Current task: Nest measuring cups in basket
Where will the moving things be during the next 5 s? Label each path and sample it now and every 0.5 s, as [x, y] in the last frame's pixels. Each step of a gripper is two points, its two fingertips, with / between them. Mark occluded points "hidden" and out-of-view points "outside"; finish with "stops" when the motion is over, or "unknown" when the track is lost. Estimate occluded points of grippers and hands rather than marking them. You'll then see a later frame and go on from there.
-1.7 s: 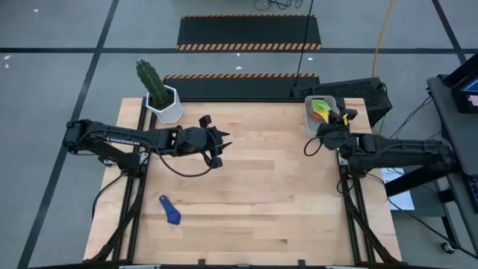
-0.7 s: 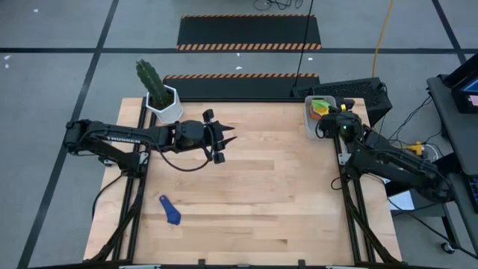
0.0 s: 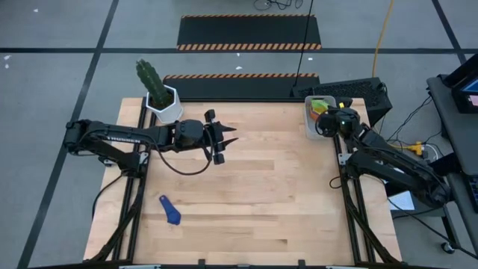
robot's right gripper: [329, 106]/[329, 106] [329, 105]/[329, 105] [330, 109]/[331, 106] [332, 113]/[335, 107] [337, 117]/[344, 109] [323, 114]/[331, 107] [318, 117]/[328, 110] [320, 119]/[332, 112] [319, 122]/[330, 115] [320, 120]/[332, 114] [315, 123]/[325, 118]

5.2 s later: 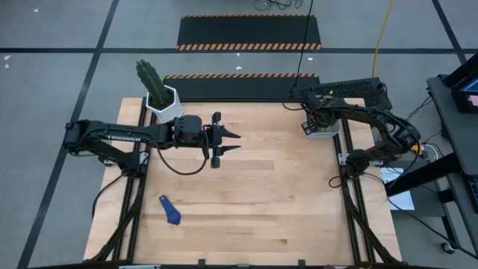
robot's left gripper: [241, 138]/[240, 146] [241, 138]/[240, 146] [241, 138]/[240, 146] [241, 137]/[241, 145] [241, 137]/[241, 146] [241, 137]/[241, 146] [242, 140]/[242, 148] [241, 147]/[240, 155] [235, 153]/[235, 162] [214, 188]/[215, 196] [184, 202]/[187, 209]
robot's right gripper: [316, 125]/[326, 120] [314, 126]/[324, 121] [311, 120]/[322, 115] [307, 110]/[312, 107] [308, 107]/[308, 107] [306, 103]/[307, 103] [305, 107]/[309, 105] [295, 120]/[298, 118] [277, 159]/[278, 155] [272, 172]/[273, 168] [270, 174]/[270, 170]

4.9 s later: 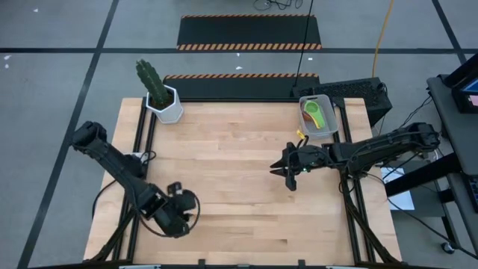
blue measuring cup: hidden [171, 211] [171, 211] [171, 210] [184, 221] [205, 203] [225, 173] [235, 158] [252, 157] [260, 160] [263, 162]
robot's left gripper: [192, 207]/[194, 215] [164, 191]/[168, 197] [156, 190]/[162, 198] [159, 195]/[164, 203] [174, 207]/[174, 207] [194, 194]/[194, 194] [212, 165]/[212, 165] [219, 147]/[219, 147] [239, 149]/[239, 149] [251, 155]/[251, 155] [251, 155]/[251, 155]
robot's right gripper: [270, 172]/[270, 168] [272, 180]/[271, 176] [272, 180]/[271, 175] [272, 180]/[271, 175] [272, 180]/[271, 175] [270, 173]/[271, 169] [267, 165]/[268, 161] [255, 163]/[256, 159] [253, 163]/[254, 158] [264, 166]/[266, 161] [262, 162]/[266, 152]

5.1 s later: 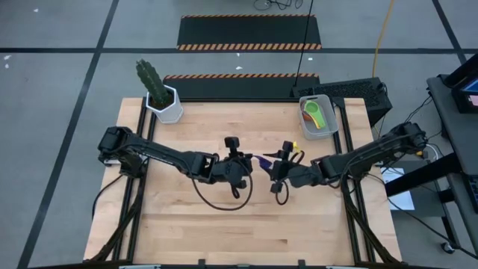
blue measuring cup: [263, 162] [263, 163] [263, 162] [269, 155] [274, 150] [276, 158] [278, 162] [281, 165] [276, 165] stops
robot's left gripper: [251, 155]/[251, 155] [251, 156]/[251, 156] [253, 157]/[253, 157] [252, 155]/[253, 161] [242, 138]/[245, 147] [249, 148]/[249, 157] [252, 155]/[252, 170] [257, 159]/[257, 174] [257, 159]/[258, 174] [262, 158]/[264, 172] [268, 160]/[269, 172]
robot's right gripper: [261, 164]/[264, 154] [259, 161]/[262, 152] [256, 159]/[257, 155] [259, 152]/[259, 152] [265, 145]/[265, 145] [265, 154]/[265, 154] [272, 155]/[272, 155] [280, 162]/[280, 162] [272, 158]/[272, 158] [270, 158]/[270, 158] [268, 157]/[268, 157]

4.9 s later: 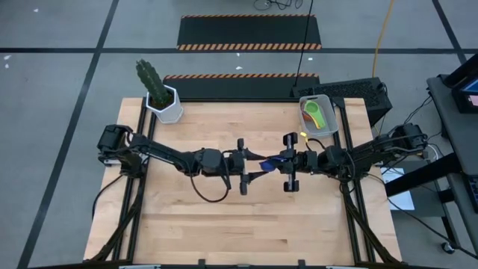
blue measuring cup: [273, 164] [273, 164] [270, 164] [265, 162] [246, 143] [244, 143] [244, 147] [243, 149] [243, 149] [244, 149] [262, 135]
robot's left gripper: [267, 159]/[268, 172] [270, 165]/[270, 172] [270, 167]/[270, 171] [261, 164]/[261, 164] [235, 142]/[235, 143] [233, 142]/[233, 142] [234, 144]/[234, 144] [234, 146]/[234, 146] [234, 146]/[234, 146] [235, 143]/[236, 148] [225, 135]/[228, 145]
robot's right gripper: [268, 157]/[268, 157] [267, 157]/[267, 157] [266, 158]/[266, 157] [265, 159]/[265, 154] [264, 149]/[267, 141] [261, 151]/[265, 144] [258, 150]/[260, 147] [258, 150]/[259, 148] [258, 150]/[260, 147] [259, 148]/[259, 148] [270, 143]/[270, 143]

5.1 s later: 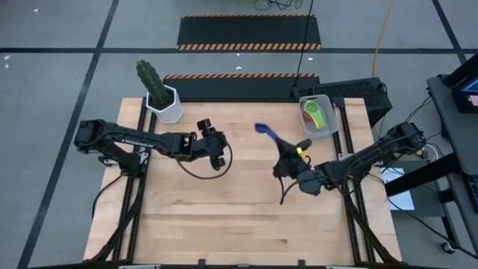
blue measuring cup: [267, 132] [288, 122] [311, 112] [317, 105] [315, 107] [314, 109] stops
robot's left gripper: [223, 133]/[226, 143] [222, 133]/[224, 143] [224, 132]/[226, 141] [232, 125]/[234, 135] [237, 118]/[239, 128] [239, 113]/[241, 123] stops
robot's right gripper: [276, 139]/[276, 139] [295, 130]/[295, 130] [317, 118]/[317, 118] [324, 109]/[324, 109] [321, 110]/[321, 110] [320, 110]/[320, 110] [319, 112]/[321, 109] [319, 113]/[322, 109] [305, 110]/[309, 107] [308, 120]/[312, 117] [307, 121]/[313, 116]

